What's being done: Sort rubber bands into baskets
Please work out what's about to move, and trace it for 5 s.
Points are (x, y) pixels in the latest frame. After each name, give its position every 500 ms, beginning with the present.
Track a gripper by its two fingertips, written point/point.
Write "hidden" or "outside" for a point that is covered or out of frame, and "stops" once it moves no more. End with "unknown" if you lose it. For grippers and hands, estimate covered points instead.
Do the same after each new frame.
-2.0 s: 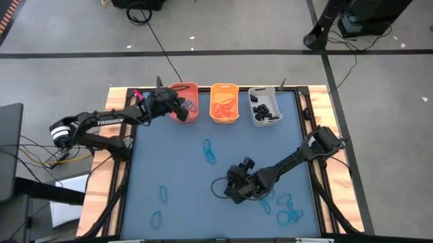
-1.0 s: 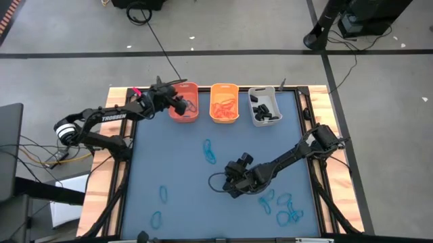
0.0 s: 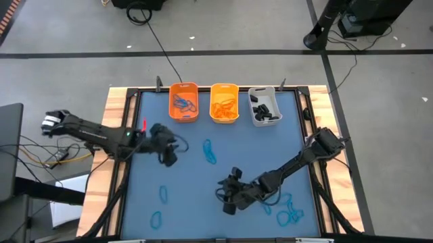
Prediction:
blue rubber band: (163, 194) hidden hidden hidden (163, 194) (163, 193) (166, 184) hidden hidden hidden (184, 105)
robot's left gripper: (177, 141)/(179, 145) (171, 174)/(173, 179) (169, 190)/(171, 194) (166, 192)/(168, 196) (157, 183)/(159, 187) (160, 185)/(161, 187) (164, 174)/(164, 174) (170, 143)/(170, 143) (176, 117)/(176, 117) (181, 96)/(181, 96) (179, 89)/(183, 92)
robot's right gripper: (215, 193)/(218, 183) (212, 195)/(214, 184) (212, 196)/(214, 185) (214, 196)/(215, 185) (213, 192)/(214, 182) (212, 189)/(214, 178) (212, 187)/(213, 177) (216, 187)/(218, 179) (219, 185)/(221, 178) stops

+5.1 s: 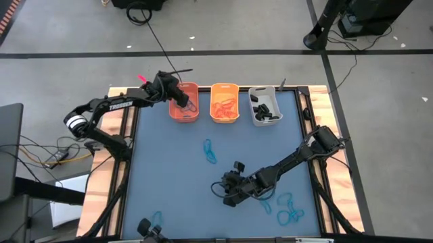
robot's left gripper: (179, 88)/(183, 91) (181, 103)/(184, 106) (175, 150)/(177, 153) (163, 188)/(164, 189) (156, 207)/(157, 208) (157, 212)/(158, 214) (157, 215)/(158, 217) (154, 205)/(155, 207) (154, 218)/(154, 220) (155, 222)/(157, 228) (154, 221)/(155, 226)
robot's right gripper: (220, 185)/(222, 179) (221, 186)/(223, 180) (220, 188)/(222, 181) (221, 190)/(222, 184) (221, 189)/(222, 182) (220, 187)/(222, 181) (220, 185)/(221, 179) (234, 221)/(229, 215) (229, 175)/(229, 169) stops

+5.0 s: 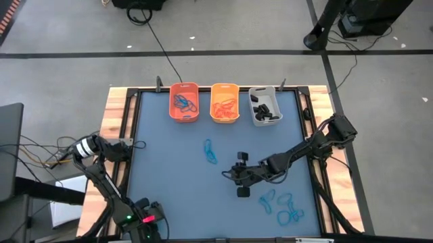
blue rubber band: hidden hidden hidden (162, 211) hidden hidden hidden hidden hidden hidden (184, 103)
robot's left gripper: (154, 221)/(155, 226) (161, 212)/(161, 212) (162, 203)/(164, 208) (160, 203)/(161, 206) (170, 187)/(170, 187) (180, 152)/(180, 152) (186, 125)/(186, 125) (187, 108)/(187, 108) (190, 105)/(190, 105) (189, 100)/(189, 100) (186, 96)/(186, 96)
robot's right gripper: (228, 178)/(228, 172) (228, 178)/(228, 172) (228, 176)/(229, 170) (229, 176)/(229, 171) (231, 178)/(232, 173) (236, 181)/(237, 176) (240, 180)/(242, 176) (241, 181)/(242, 176) (248, 168)/(250, 164) (251, 149)/(253, 145) (247, 144)/(249, 140)

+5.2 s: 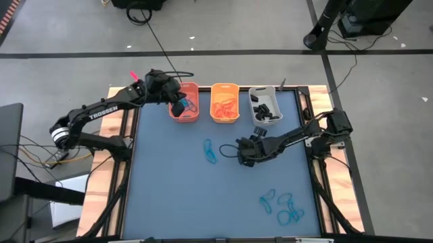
blue rubber band: (184, 103) (186, 110) (187, 115) hidden (187, 115) stops
blue rubber band: (284, 199) (284, 199) (284, 199) (284, 199) hidden hidden hidden (254, 164) (247, 152) (242, 150) (239, 151)
robot's left gripper: (186, 96)/(186, 96) (179, 92)/(182, 95) (185, 92)/(188, 96) (206, 119)/(206, 125) (220, 145)/(219, 151) (229, 153)/(228, 159) (233, 154)/(232, 160) (235, 154)/(234, 160) (235, 148)/(235, 154) (236, 143)/(237, 149) (237, 145)/(238, 155)
robot's right gripper: (247, 144)/(249, 140) (244, 145)/(245, 141) (237, 158)/(239, 154) (269, 182)/(271, 177) (285, 194)/(285, 189) (291, 198)/(292, 193) (280, 187)/(280, 187) (259, 162)/(259, 162) (252, 149)/(253, 148) (246, 146)/(246, 146) (242, 145)/(242, 144)

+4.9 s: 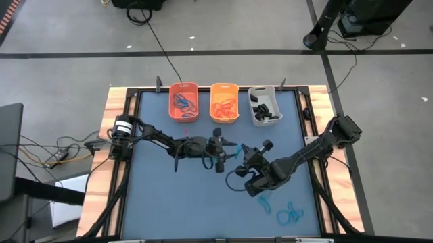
blue rubber band: (239, 151) (237, 152) (233, 152) (224, 146) hidden hidden hidden hidden hidden (183, 105) (183, 105)
robot's left gripper: (237, 145)/(238, 154) (238, 148)/(238, 157) (237, 151)/(237, 152) (229, 139)/(229, 139) (210, 121)/(210, 121) (196, 104)/(196, 104) (180, 95)/(182, 98) (177, 91)/(185, 98) (189, 101)/(196, 108) (196, 110)/(202, 119) (199, 131)/(202, 142)
robot's right gripper: (242, 145)/(242, 145) (239, 145)/(239, 145) (235, 150)/(235, 149) (234, 157)/(237, 153) (235, 160)/(240, 154) (225, 161)/(229, 154) (214, 168)/(217, 161) (212, 168)/(214, 161) (214, 163)/(216, 157) (214, 160)/(216, 156) (215, 159)/(215, 158)

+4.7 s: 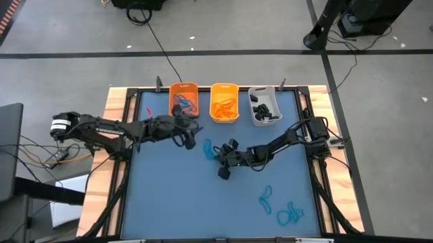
blue rubber band: (210, 155) (209, 151) (211, 144) (209, 145) (209, 146) (209, 145) (209, 138) (200, 124) (189, 108) (185, 106) (184, 105)
robot's left gripper: (199, 117)/(203, 127) (200, 136)/(202, 147) (205, 144)/(205, 155) (207, 139)/(208, 150) (208, 143)/(208, 152) (208, 147)/(208, 148) (206, 136)/(206, 136) (197, 111)/(197, 111) (185, 105)/(187, 106) (184, 101)/(191, 106) (204, 129)/(204, 140)
robot's right gripper: (215, 159)/(215, 158) (213, 157)/(213, 157) (214, 149)/(214, 149) (215, 150)/(215, 150) (215, 150)/(215, 150) (215, 150)/(215, 150) (215, 150)/(216, 148) (220, 150)/(222, 146) (219, 159)/(220, 155) (220, 158)/(220, 156) (219, 162)/(219, 162)

